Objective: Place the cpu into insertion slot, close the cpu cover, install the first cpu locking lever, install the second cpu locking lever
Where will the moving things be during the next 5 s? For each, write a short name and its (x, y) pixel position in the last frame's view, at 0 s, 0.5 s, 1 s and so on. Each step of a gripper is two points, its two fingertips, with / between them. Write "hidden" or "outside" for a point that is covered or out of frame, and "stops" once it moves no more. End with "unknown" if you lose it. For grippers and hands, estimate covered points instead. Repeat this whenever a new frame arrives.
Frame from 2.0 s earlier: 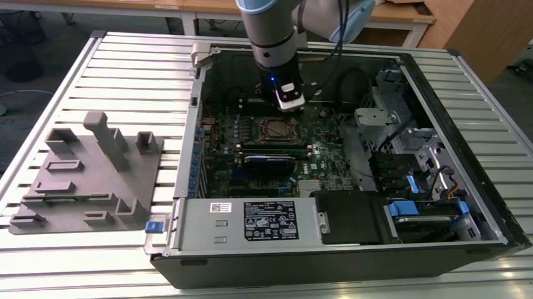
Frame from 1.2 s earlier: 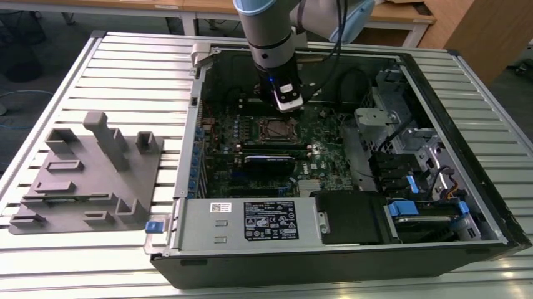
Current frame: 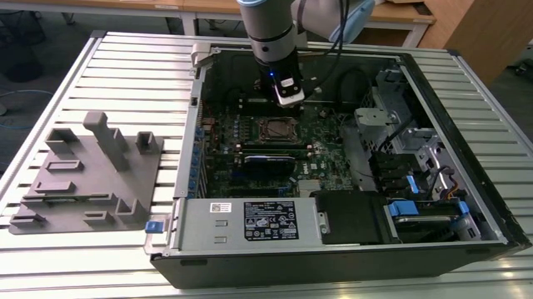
gripper: (288, 117)/(288, 117) (288, 117)/(288, 117) (285, 119)/(285, 119) (281, 121)/(281, 121) (279, 122)/(279, 122) stops

